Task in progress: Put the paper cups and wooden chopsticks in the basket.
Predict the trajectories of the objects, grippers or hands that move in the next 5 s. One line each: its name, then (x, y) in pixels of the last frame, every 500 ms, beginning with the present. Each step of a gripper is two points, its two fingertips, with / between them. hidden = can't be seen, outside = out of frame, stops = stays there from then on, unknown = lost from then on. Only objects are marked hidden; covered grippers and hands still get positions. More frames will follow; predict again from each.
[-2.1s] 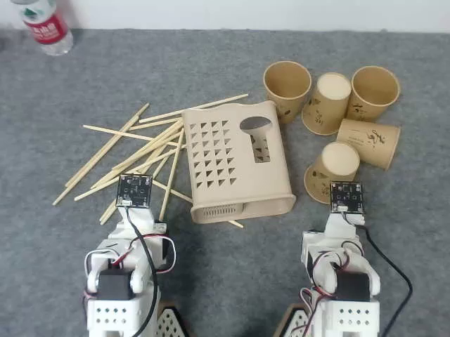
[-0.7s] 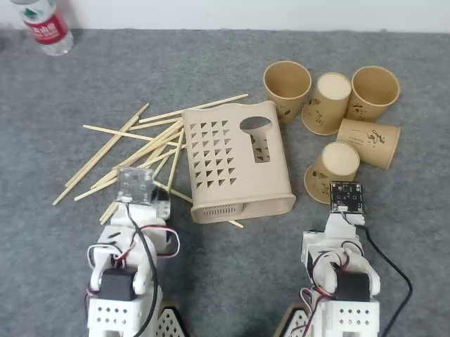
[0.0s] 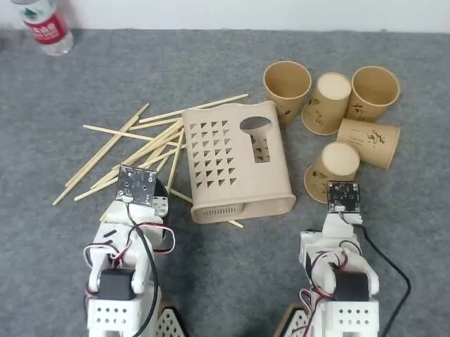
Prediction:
beige plastic basket: (238, 162) (238, 162) (238, 162) (238, 162) (238, 162) (238, 162) (239, 150) (241, 131) (243, 111) (251, 172) (252, 198)
left gripper: (142, 176)/(155, 177) (128, 176)/(149, 176) (122, 176)/(145, 176) (121, 176)/(145, 176) (120, 176)/(144, 176) (120, 176)/(144, 176) (121, 176)/(145, 176) (123, 176)/(147, 176) stops
right gripper: (334, 211)/(340, 211) (339, 191)/(353, 192) (331, 176)/(349, 174) (318, 162)/(339, 155) (295, 126)/(320, 116) (267, 116)/(294, 102) (264, 112)/(289, 99) (274, 96)/(300, 86) (285, 79)/(311, 73) (297, 118)/(323, 109) (299, 151)/(316, 135)

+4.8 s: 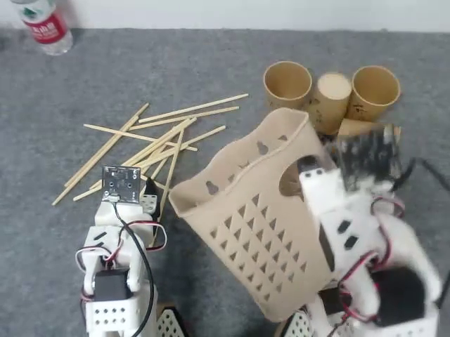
beige plastic basket: (259, 209) (243, 181) (247, 202) (246, 202) (245, 199) (245, 199) (249, 204) (250, 206) (247, 203) (245, 201) (248, 204)
left gripper: (124, 176)/(149, 176) (124, 176)/(149, 176) (108, 171)/(136, 167) (116, 154)/(151, 155) (146, 116)/(178, 127) (173, 122)/(199, 140) (190, 133)/(211, 153) (197, 137)/(217, 158) (198, 128)/(217, 149) (198, 126)/(225, 151) (201, 133)/(238, 163)
right gripper: (304, 157)/(323, 144) (292, 141)/(304, 122) (289, 160)/(301, 143) (290, 171)/(302, 146) (288, 168)/(299, 145) stops

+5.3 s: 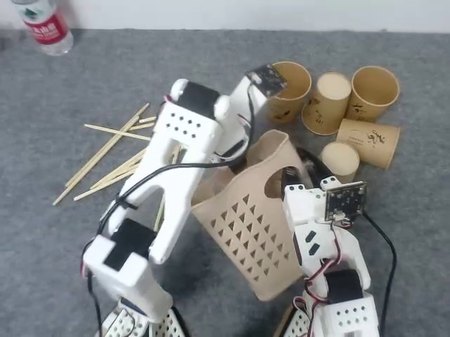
beige plastic basket: (252, 210) (251, 209) (250, 204) (249, 205) (243, 196) (236, 186) (238, 191) (239, 191) (241, 185) (242, 171) (243, 156)
left gripper: (207, 138)/(239, 166) (209, 130)/(237, 150) (227, 139)/(257, 161) (219, 141)/(250, 166) (184, 125)/(215, 152) (139, 112)/(169, 140) (158, 137)/(190, 167) (193, 150)/(225, 178) (207, 152)/(229, 174) (205, 144)/(220, 158) (203, 135)/(211, 142)
right gripper: (287, 171)/(297, 147) (287, 171)/(296, 147) (288, 170)/(298, 146) (288, 170)/(298, 147) (287, 169)/(295, 147) (286, 168)/(293, 147) (288, 167)/(296, 147) (288, 167)/(297, 147) (288, 165)/(302, 146) (283, 160)/(311, 145) (278, 155)/(321, 144)

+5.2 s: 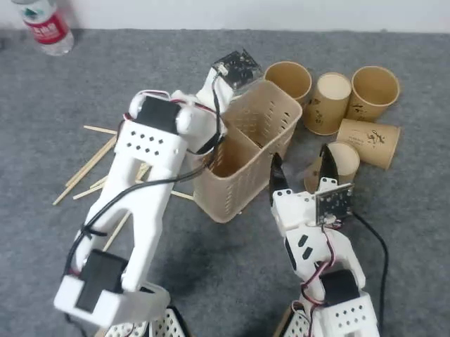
wooden chopstick: (167, 190) (167, 190) (167, 190) (167, 190) (167, 190) (167, 190) (167, 190) (163, 196) (157, 178) (169, 130) (185, 77)
left gripper: (202, 131)/(207, 136) (187, 126)/(203, 139) (171, 121)/(199, 143) (90, 136)/(123, 156) (127, 178)/(155, 201) (138, 184)/(165, 203) (149, 190)/(175, 205) (157, 194)/(167, 201) (153, 177)/(158, 180) (166, 136)/(173, 137) (183, 89)/(195, 88)
right gripper: (276, 153)/(325, 144) (295, 162)/(341, 159) (314, 171)/(358, 175) (326, 177)/(356, 178) stops

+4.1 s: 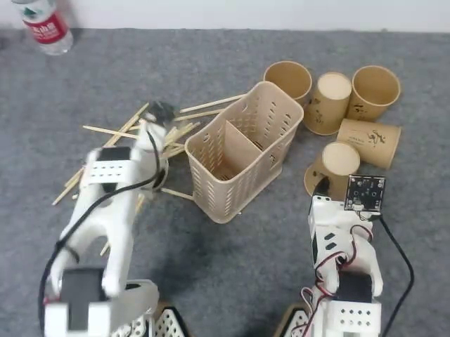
wooden chopstick: (155, 173) (172, 120) (188, 67) (208, 105) (228, 143) stops
wooden chopstick: (141, 138) hidden hidden hidden (141, 138) (141, 138) (141, 138) (139, 136) (137, 135) (132, 146) (129, 156)
wooden chopstick: (150, 163) hidden hidden hidden (150, 163) (150, 163) (150, 163) (146, 158) (141, 154) (138, 140) (148, 185)
wooden chopstick: (145, 155) hidden hidden hidden (145, 155) (145, 155) (145, 155) (142, 157) (140, 158) (136, 145) (125, 132)
wooden chopstick: (148, 151) hidden hidden hidden (148, 151) (148, 151) (148, 151) (142, 155) (136, 159) (129, 149) (120, 133)
wooden chopstick: (138, 174) hidden hidden hidden (138, 174) (138, 174) (138, 174) (136, 172) (134, 169) (130, 162) (119, 150)
left gripper: (151, 173)/(156, 176) (169, 126)/(178, 127) (187, 80)/(199, 79) (162, 96)/(184, 96) (137, 112)/(169, 113) (139, 156)/(160, 168) (127, 163)/(146, 179) (130, 159)/(144, 171) (133, 156)/(141, 164) (131, 143)/(137, 150) (123, 128)/(130, 134)

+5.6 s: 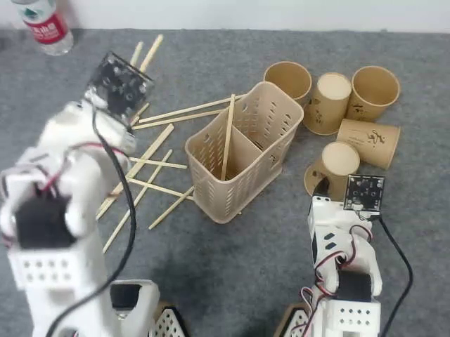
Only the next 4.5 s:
wooden chopstick: (121, 107) (152, 98) (162, 70) (202, 72) (231, 79) (231, 118) (233, 142) stops
wooden chopstick: (114, 111) (149, 105) (165, 86) (210, 149) (245, 264) stops
wooden chopstick: (109, 144) (134, 149) (142, 145) (155, 176) (152, 207) (126, 217) (119, 225) stops
left gripper: (117, 110)/(127, 114) (143, 113)/(156, 115) (157, 93)/(174, 91) (200, 83)/(215, 82) (228, 83)/(238, 84) (201, 98)/(215, 100) (157, 130)/(176, 133) (111, 172)/(134, 174) (110, 201)/(133, 205) (99, 218)/(122, 218)
right gripper: (327, 176)/(358, 178) (327, 175)/(358, 177) (327, 172)/(359, 176) (327, 172)/(359, 176) (327, 172)/(358, 176) (326, 172)/(357, 176) (311, 186)/(341, 183) (287, 209)/(315, 193) (258, 243)/(277, 221) (243, 268)/(255, 244)

